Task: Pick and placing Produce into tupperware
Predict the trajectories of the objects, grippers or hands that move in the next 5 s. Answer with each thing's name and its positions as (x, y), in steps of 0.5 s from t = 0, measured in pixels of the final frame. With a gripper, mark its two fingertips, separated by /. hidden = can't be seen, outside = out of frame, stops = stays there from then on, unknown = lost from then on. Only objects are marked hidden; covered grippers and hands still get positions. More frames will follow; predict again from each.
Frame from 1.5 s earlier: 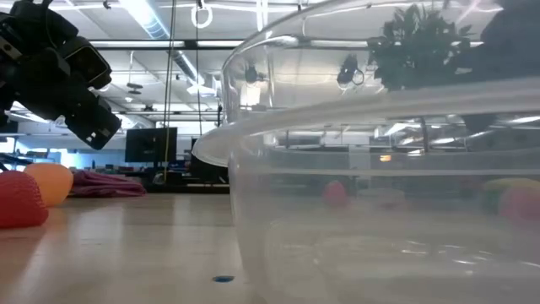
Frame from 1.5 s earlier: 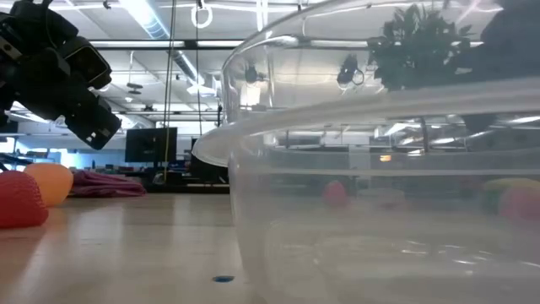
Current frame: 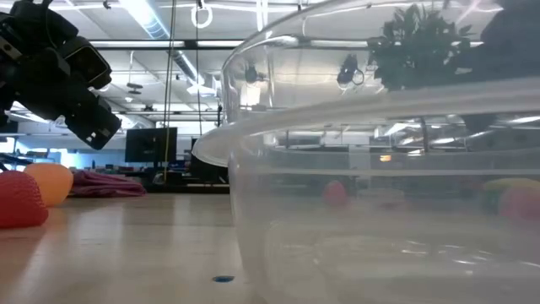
robot's left gripper: (115, 124)/(93, 103) (115, 124)/(93, 103) (115, 124)/(93, 103) (115, 124)/(93, 103) (119, 118)/(96, 98) (120, 115)/(100, 91) (149, 82)/(135, 62) (117, 87)/(111, 71) (64, 134)/(45, 125) (40, 159)/(5, 155) (52, 162)/(19, 161)
robot's right gripper: (455, 55)/(441, 75) (455, 54)/(441, 75) (455, 55)/(441, 75) (455, 55)/(441, 75) (455, 55)/(441, 75) (455, 56)/(441, 74) (455, 55)/(440, 73) (454, 28)/(439, 52) (446, 34)/(435, 57) stops

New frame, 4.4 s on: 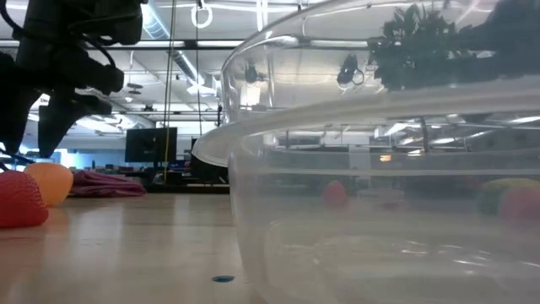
robot's left gripper: (43, 157)/(10, 153) (48, 162)/(14, 161) (133, 100)/(115, 96) (183, 48)/(174, 38) stops
robot's right gripper: (446, 35)/(435, 58) (446, 37)/(435, 59) outside/(431, 23) (381, 70)/(381, 77) (346, 113)/(349, 120) (352, 170)/(353, 171) (342, 172)/(344, 174) (335, 181)/(336, 183) (331, 185)/(333, 186) (327, 186)/(331, 187) (327, 195)/(332, 195)

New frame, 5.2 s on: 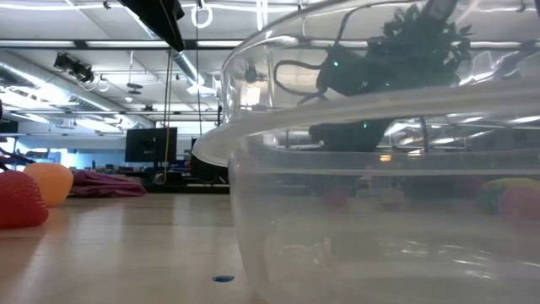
red toy tomato with green stem: (334, 196) (335, 195) (336, 194) (333, 167) (362, 103) (413, 63) (419, 56) (459, 111) (470, 184) (472, 196) (474, 196)
clear plastic tupperware: (413, 186) (413, 186) (413, 186) (413, 186) (413, 186) (415, 183) (418, 176) (422, 180) stops
robot's left gripper: (182, 50)/(173, 41) (182, 50)/(173, 41) (182, 50)/(173, 41) (182, 50)/(173, 41) (182, 49)/(174, 40) (193, 41)/(189, 29) (195, 58)/(195, 44) (206, 85)/(209, 75) (219, 76)/(223, 64) (221, 75)/(223, 64) (224, 68)/(225, 55)
robot's right gripper: (321, 191)/(326, 192) (327, 194)/(333, 195) (329, 195)/(335, 196) (323, 185)/(328, 187) (342, 40)/(339, 73) (419, 97)/(399, 140) (435, 21)/(382, 79) (533, 60)/(433, 114) (513, 123)/(406, 160) outside/(352, 35) (397, 75)/(394, 84)

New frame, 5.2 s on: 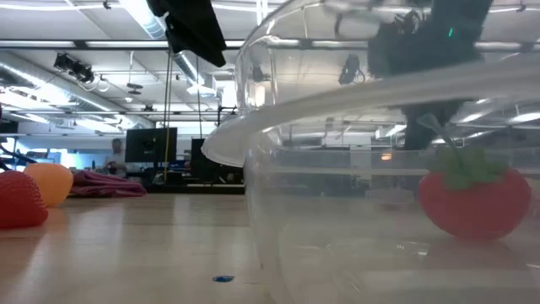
red toy tomato with green stem: (474, 196) (474, 196) (474, 196) (474, 196) (474, 196) (474, 196) (475, 189) (500, 194) (506, 196) (501, 196) (501, 196)
red toy strawberry: (391, 199) (391, 199) (391, 199) (391, 199) (397, 178) (436, 74) (517, 116) hidden (499, 201) stops
clear plastic tupperware: (424, 181) (424, 181) (424, 181) (424, 181) (424, 181) (424, 181) (432, 161) (443, 175) (447, 184) stops
robot's left gripper: (223, 64)/(223, 50) (224, 61)/(225, 46) (229, 57)/(229, 42) (228, 57)/(229, 42) (228, 57)/(229, 42) (228, 57)/(229, 42) (233, 53)/(235, 37) stops
robot's right gripper: (410, 147)/(409, 148) (379, 171)/(381, 175) (386, 182)/(390, 184) (393, 205)/(397, 202) (394, 199)/(395, 198) (420, 63)/(416, 73) outside outside/(515, 38) (437, 95)/(413, 121) (507, 149)/(501, 154) (534, 181)/(533, 182)

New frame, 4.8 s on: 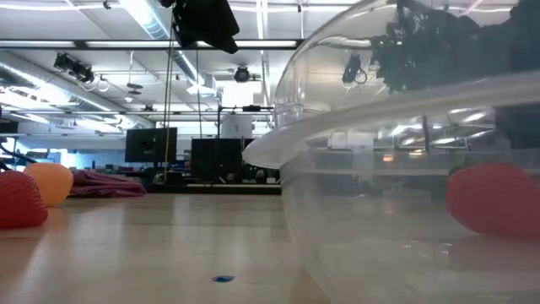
pink-red toy fruit: hidden hidden hidden (474, 12) (513, 38) hidden hidden (538, 213) (538, 219) stops
robot's left gripper: (235, 51)/(237, 34) (235, 51)/(237, 34) (236, 51)/(237, 34) (236, 51)/(237, 35) (237, 51)/(237, 34) (239, 49)/(240, 32) (240, 47)/(241, 30) (240, 47)/(242, 30) (240, 47)/(242, 29) (241, 47)/(242, 29) (244, 43)/(246, 25)
robot's right gripper: (535, 183)/(533, 182) (535, 194)/(536, 194) (524, 221)/(521, 216) (486, 137)/(482, 142) outside outside outside outside/(516, 170) outside/(531, 84) outside outside

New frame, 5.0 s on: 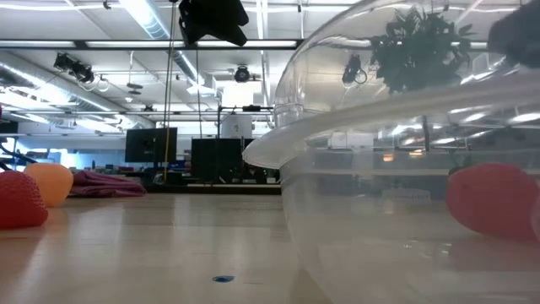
red toy tomato with green stem: (501, 196) (501, 196) (501, 196) (501, 196) (501, 196) (494, 196) (489, 197) (489, 197) hidden (415, 192) (327, 199)
red toy strawberry: (499, 201) (499, 201) (499, 201) (499, 201) (499, 201) (494, 201) (491, 201) (491, 201) hidden hidden (512, 208)
pink-red toy fruit: (538, 219) (538, 219) (538, 219) (538, 219) (538, 219) (538, 219) (538, 219) (538, 219) hidden hidden (463, 225)
clear plastic tupperware: (447, 184) (447, 184) (447, 184) (447, 184) (447, 184) (440, 180) (435, 177) (434, 160) (425, 106) (419, 161) (415, 182)
robot's right gripper: outside outside outside outside outside outside outside outside/(497, 147) outside/(513, 193) outside/(512, 207) outside/(534, 212)

